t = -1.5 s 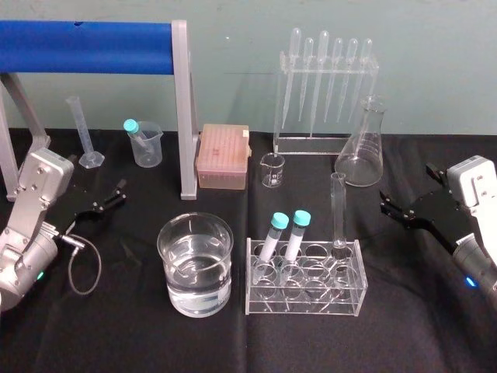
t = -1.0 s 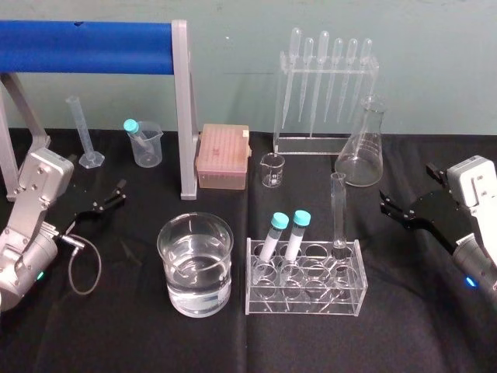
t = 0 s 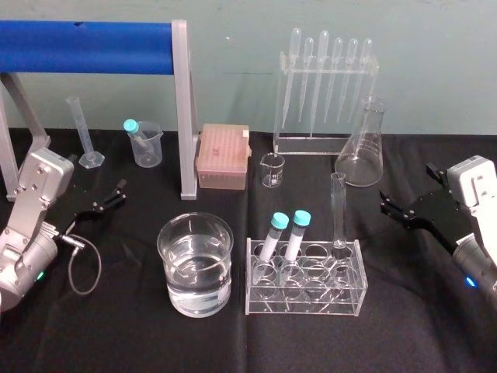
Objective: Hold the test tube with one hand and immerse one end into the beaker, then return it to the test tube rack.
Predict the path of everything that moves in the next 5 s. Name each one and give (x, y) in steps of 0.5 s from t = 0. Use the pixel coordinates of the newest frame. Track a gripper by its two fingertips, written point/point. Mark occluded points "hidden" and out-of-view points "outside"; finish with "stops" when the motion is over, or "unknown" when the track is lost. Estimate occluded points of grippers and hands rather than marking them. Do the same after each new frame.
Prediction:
robot's right gripper: (381, 188)/(425, 166) (383, 187)/(426, 166) (400, 133)/(451, 108) (365, 100)/(418, 65) (318, 109)/(366, 68) (287, 129)/(334, 92) (296, 153)/(343, 119) (305, 181)/(351, 149) (297, 190)/(341, 161) (300, 196)/(343, 169) (306, 192)/(348, 170)

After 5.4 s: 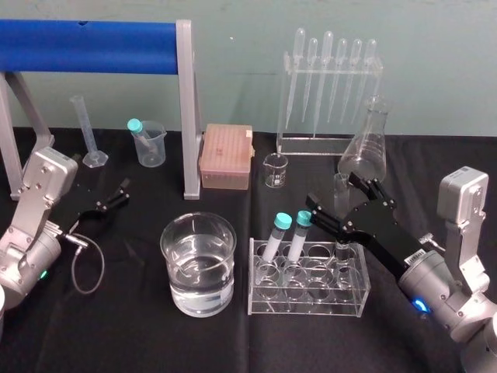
clear glass test tube: (342, 226) (342, 226) (339, 225) (340, 225) (340, 225) (343, 216) (349, 195) (355, 174) stops
robot's right gripper: (304, 193)/(345, 173) (303, 193)/(344, 172) (306, 191)/(341, 173) (315, 186)/(333, 178) (320, 185)/(330, 181) (314, 181)/(323, 176) (318, 155)/(328, 149) (334, 126)/(345, 119) stops

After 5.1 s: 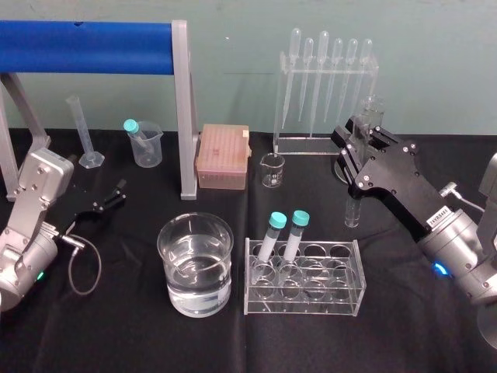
clear glass test tube: (356, 171) (356, 168) (359, 115) (284, 99) (235, 112) (192, 132) (180, 150) (189, 174) (191, 197) (188, 215) (189, 220)
robot's right gripper: (335, 128)/(346, 121) (335, 128)/(346, 121) (333, 69)/(344, 60) (252, 57)/(260, 48) (181, 63)/(187, 52) (148, 89)/(155, 78) (148, 106)/(156, 95) (158, 134)/(165, 124) (160, 164)/(167, 155) (155, 183)/(160, 173) (158, 190)/(164, 181)

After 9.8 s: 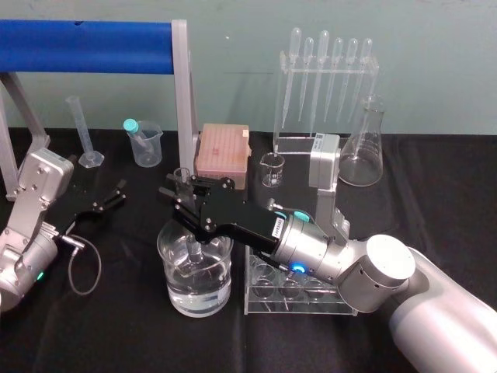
clear glass test tube: (189, 221) (189, 221) (189, 221) (189, 221) (189, 221) (189, 221) (189, 221) (189, 221) (189, 218) (195, 181) (251, 143)
robot's right gripper: (158, 190)/(163, 181) (158, 190)/(163, 181) (158, 190)/(163, 181) (158, 190)/(163, 181) (158, 190)/(163, 181) (158, 190)/(163, 181) (158, 190)/(163, 181) (158, 190)/(163, 181) (157, 188)/(163, 179) (162, 145)/(169, 133) (219, 107)/(228, 94)

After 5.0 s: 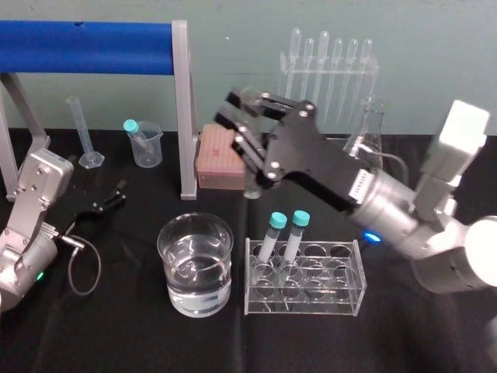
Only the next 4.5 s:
clear glass test tube: (251, 143) (320, 174) (348, 191) (348, 198) (344, 203) (339, 208) (338, 218) (335, 226) stops
robot's right gripper: (219, 107)/(228, 94) (301, 133)/(312, 123) (339, 155)/(349, 146) (323, 157)/(332, 148) (320, 164)/(329, 156) (314, 170)/(322, 162) (310, 181)/(318, 174) (304, 189)/(312, 182) (303, 192)/(311, 185) (298, 194)/(314, 180)

